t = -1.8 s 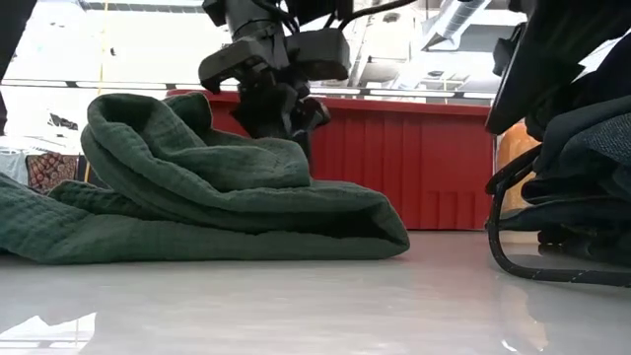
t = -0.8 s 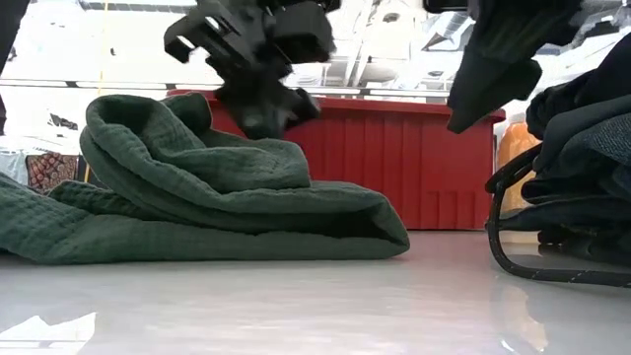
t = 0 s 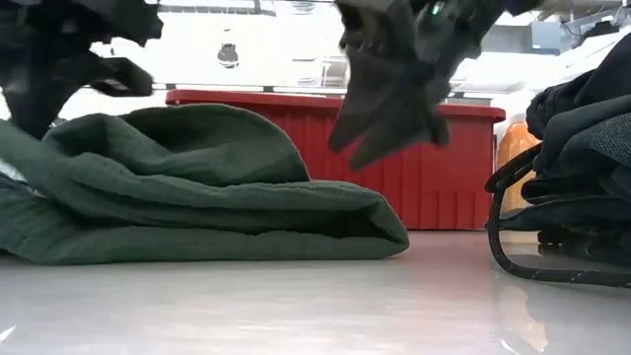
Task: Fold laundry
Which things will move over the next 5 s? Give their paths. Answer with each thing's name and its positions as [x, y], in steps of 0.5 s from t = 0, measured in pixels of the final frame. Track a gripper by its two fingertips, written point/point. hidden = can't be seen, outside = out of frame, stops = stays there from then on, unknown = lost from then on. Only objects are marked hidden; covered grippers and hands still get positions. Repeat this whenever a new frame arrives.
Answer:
left gripper: [25, 140]/[36, 138] [102, 64]/[135, 51] [170, 127]/[202, 121] [227, 181]/[257, 181] [237, 198]/[260, 196] [242, 209]/[251, 207] [213, 179]/[223, 179] [123, 110]/[135, 110] [5, 187]/[18, 187] [0, 182]/[0, 182] [11, 126]/[17, 125]
right gripper: [332, 149]/[352, 168] [324, 159]/[345, 178] [331, 154]/[353, 178] [336, 151]/[360, 178] [338, 149]/[360, 176] [338, 148]/[360, 176] [340, 150]/[361, 176] [327, 148]/[350, 174] [275, 175]/[294, 197] [296, 197]/[320, 212] [310, 199]/[339, 215]

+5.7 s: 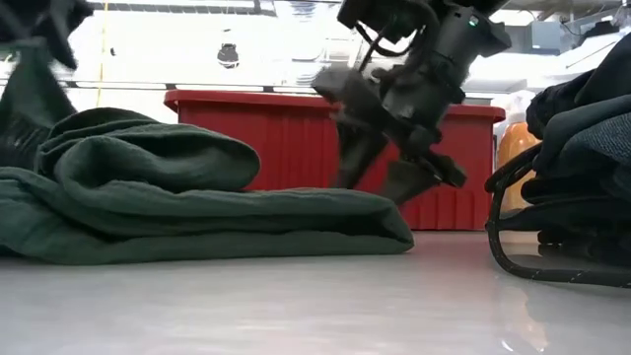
green garment: [163, 191] [169, 198] [173, 202] [170, 200] [171, 208] [175, 214] [183, 212] [227, 199] [329, 170] [354, 160] [267, 178]
left gripper: [28, 47]/[41, 45] [176, 86]/[186, 80] [247, 154]/[257, 149] [91, 171]/[97, 171] outside outside [77, 190]/[98, 181] [115, 197]/[145, 189] [173, 171]/[231, 157] [188, 138]/[254, 121] [140, 97]/[184, 79]
right gripper: [330, 202]/[365, 219] [336, 213]/[371, 224] [340, 219]/[375, 227] [340, 219]/[375, 227] [340, 219]/[375, 227] [347, 219]/[373, 226] [364, 209]/[377, 214] [397, 154]/[409, 157] [419, 76]/[431, 77] [400, 45]/[412, 45] [320, 83]/[332, 83]

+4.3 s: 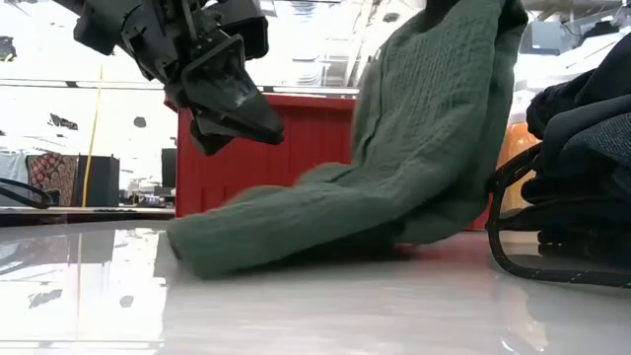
green garment: [389, 153] [302, 171] [230, 180] [245, 161] [360, 166] [419, 165] [391, 163] [430, 171] [480, 173] [458, 177] [383, 196]
left gripper: [207, 155]/[282, 138] [159, 113]/[212, 96] [122, 97]/[158, 80] [157, 175]/[196, 159] [291, 209]/[350, 197] [373, 190]/[436, 185] [346, 169]/[400, 171] [442, 204]/[482, 197] [440, 151]/[461, 160] [306, 78]/[308, 109] [221, 81]/[256, 81]
right gripper: [432, 30]/[444, 30] [352, 68]/[364, 68] [296, 90]/[308, 90] [330, 54]/[342, 54] outside outside outside outside outside [469, 22]/[485, 24] [373, 58]/[405, 69]

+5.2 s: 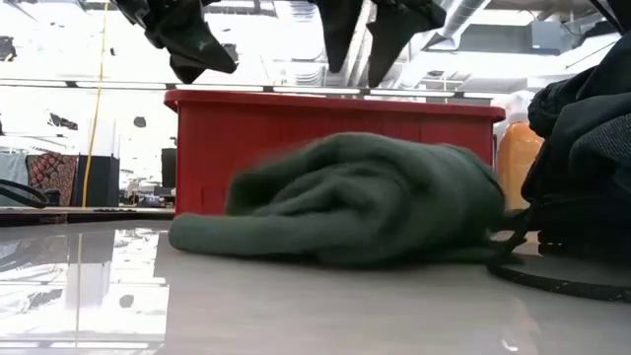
green garment: [353, 204] [350, 204] [350, 204] [337, 207] [315, 212] [304, 207] [304, 207] [304, 207] [305, 214] [311, 202] [350, 101]
left gripper: [187, 83]/[235, 70] [221, 116]/[271, 106] [201, 169]/[235, 173] [190, 190]/[216, 199] [215, 195]/[245, 205] [203, 85]/[275, 81] [140, 82]/[226, 71] [187, 197]/[251, 187] [249, 205]/[272, 183] [261, 158]/[279, 138] [305, 29]/[320, 18]
right gripper: [335, 72]/[374, 87] [387, 83]/[421, 97] [420, 106]/[453, 120] [431, 138]/[458, 148] [442, 174]/[457, 175] [424, 84]/[450, 109] [383, 55]/[428, 97] [396, 168]/[446, 187] [399, 187]/[447, 212] [389, 163]/[439, 187] [402, 55]/[426, 72]

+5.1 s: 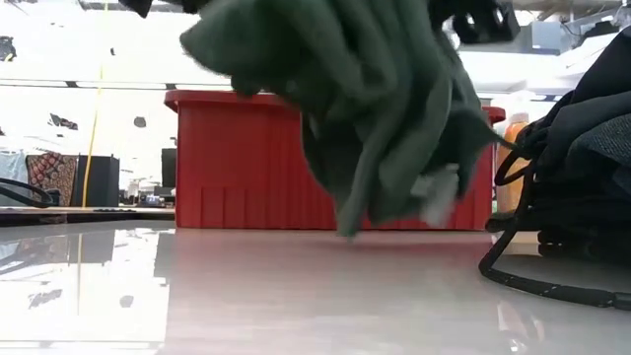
green garment: [360, 84] [516, 34] hidden [619, 12] [613, 30] [605, 42] stops
left gripper: [315, 10]/[330, 0] outside outside outside [606, 30]/[611, 10] [557, 57]/[596, 11] outside [330, 58]/[341, 50] [273, 110]/[288, 106] [276, 147]/[291, 144] [289, 105]/[299, 103]
right gripper: [404, 35]/[424, 49] outside outside outside outside outside outside outside [440, 6]/[451, 26] [426, 35]/[438, 49] [440, 36]/[449, 51]

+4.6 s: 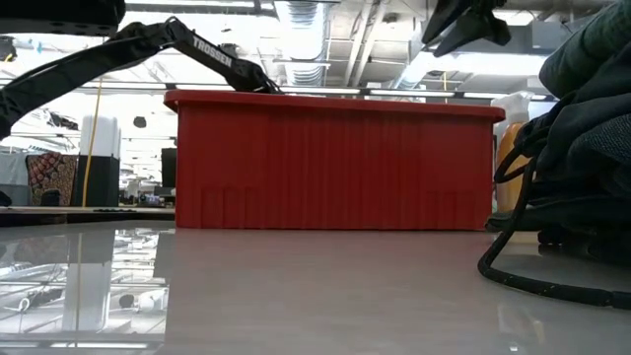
black garment: hidden [306, 128] [310, 99] [273, 65] [198, 67] [127, 158] [84, 212] [84, 212] [69, 192] [79, 148] [120, 142]
left gripper: [281, 153]/[296, 150] [291, 93]/[299, 91] outside outside outside outside outside outside outside outside outside
right gripper: [423, 42]/[435, 55] [445, 34]/[452, 50] outside outside outside outside [270, 101]/[286, 120] [249, 99]/[263, 118] [277, 18]/[292, 46] outside outside

